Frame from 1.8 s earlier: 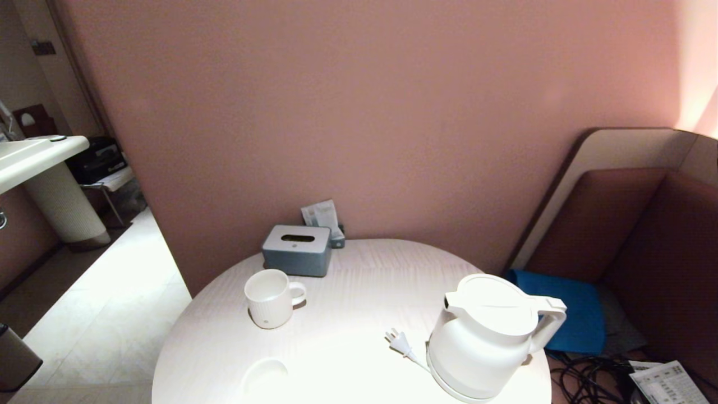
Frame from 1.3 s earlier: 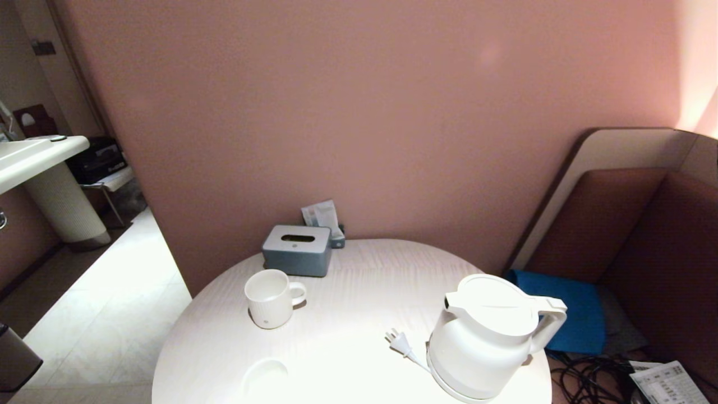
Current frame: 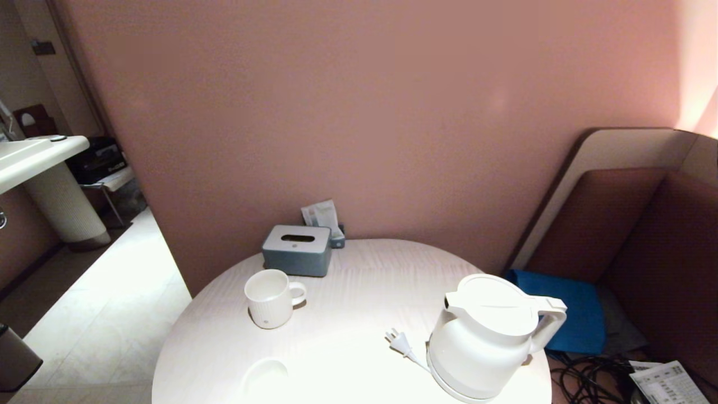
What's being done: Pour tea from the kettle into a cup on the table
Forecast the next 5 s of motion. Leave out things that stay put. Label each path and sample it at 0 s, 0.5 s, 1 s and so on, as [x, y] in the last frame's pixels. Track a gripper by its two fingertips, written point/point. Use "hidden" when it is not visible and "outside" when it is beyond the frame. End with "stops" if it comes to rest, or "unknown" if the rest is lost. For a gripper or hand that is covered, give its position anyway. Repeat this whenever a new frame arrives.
robot's left gripper: outside outside outside outside outside outside outside outside outside [109, 294]/[112, 293] [161, 376]/[163, 376]

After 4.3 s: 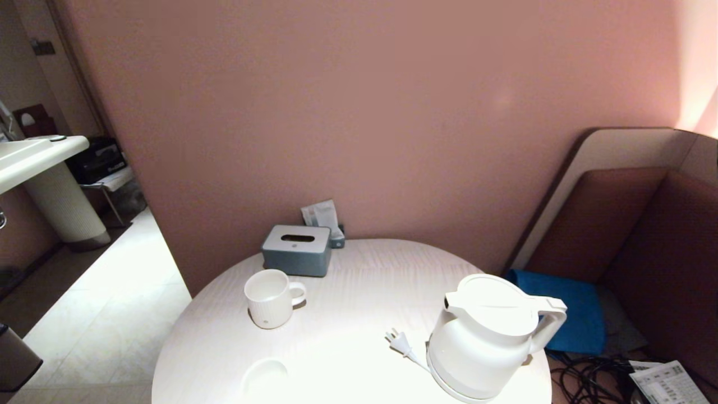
robot's left gripper: [19, 257]/[22, 256] [146, 336]/[148, 336] [173, 403]/[175, 403] outside outside outside outside [224, 400]/[226, 401] [208, 388]/[209, 389] outside outside

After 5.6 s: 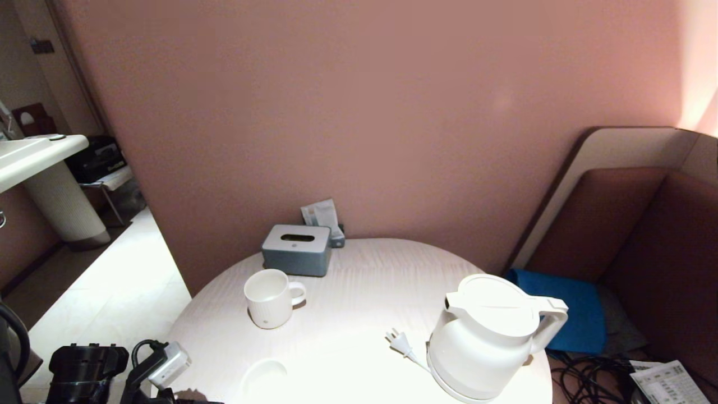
white mug: [267, 387] [267, 387] [267, 387] [267, 387] [269, 387] [272, 386] [274, 383] [276, 380] [274, 374] stops
robot's left gripper: [226, 401]/outside [225, 384]/outside [235, 387]/outside [247, 373]/outside [256, 380]/outside [269, 375]/outside [274, 366]/outside [276, 362]/outside [277, 366]/[298, 401] [278, 368]/[297, 396] [275, 367]/[295, 395]

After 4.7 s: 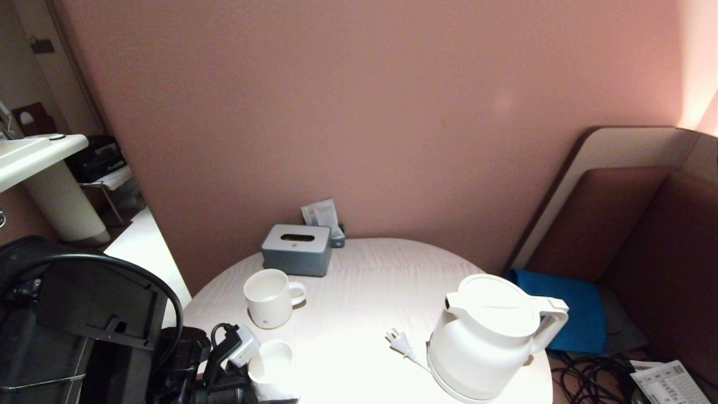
white mug: [274, 370] [270, 371] [260, 358] [251, 343] [229, 338] [205, 318] [202, 288] [205, 262] [208, 248] [218, 249] [224, 248]
robot's left gripper: [278, 367]/[297, 396] [272, 370]/[292, 397] [268, 360]/[289, 385] [252, 339]/[278, 360] [232, 340]/[260, 357] [199, 324]/[230, 335] [197, 287]/[228, 296] [200, 262]/[230, 269] [196, 250]/[227, 260] [210, 254]/[239, 268] [211, 244]/[240, 260]

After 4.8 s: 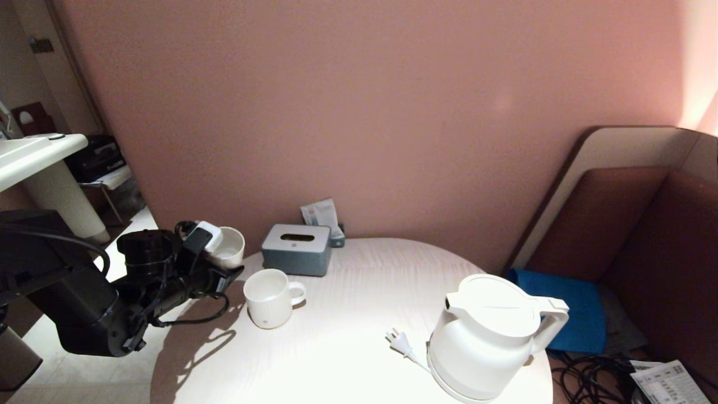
white mug: [224, 249] [224, 247] [225, 248] [227, 255] [234, 256] [237, 255] [238, 253] [243, 256] stops
robot's left gripper: [212, 247]/[241, 262] [208, 240]/[237, 257] [209, 243]/[237, 261] [209, 249]/[236, 267] [217, 248]/[242, 269] [218, 243]/[241, 266] [218, 237]/[239, 262] [225, 239]/[244, 265] stops

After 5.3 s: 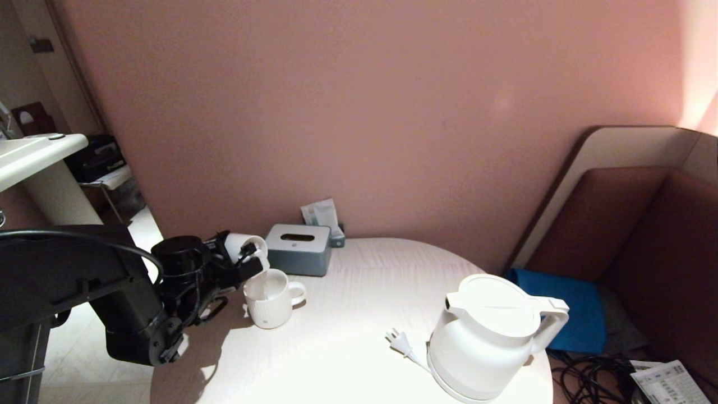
white mug: [246, 250] [245, 244] [245, 240] [246, 238] [248, 239] [246, 240] [244, 237] [242, 234] [247, 236] stops
robot's left gripper: [227, 229]/[241, 257] [227, 220]/[240, 248] [231, 219]/[244, 247] [228, 215]/[240, 243] [229, 217]/[241, 245] [229, 217]/[241, 245] [223, 217]/[234, 244] [223, 210]/[232, 238] [229, 211]/[237, 240] [229, 209]/[236, 238] [231, 204]/[236, 233]

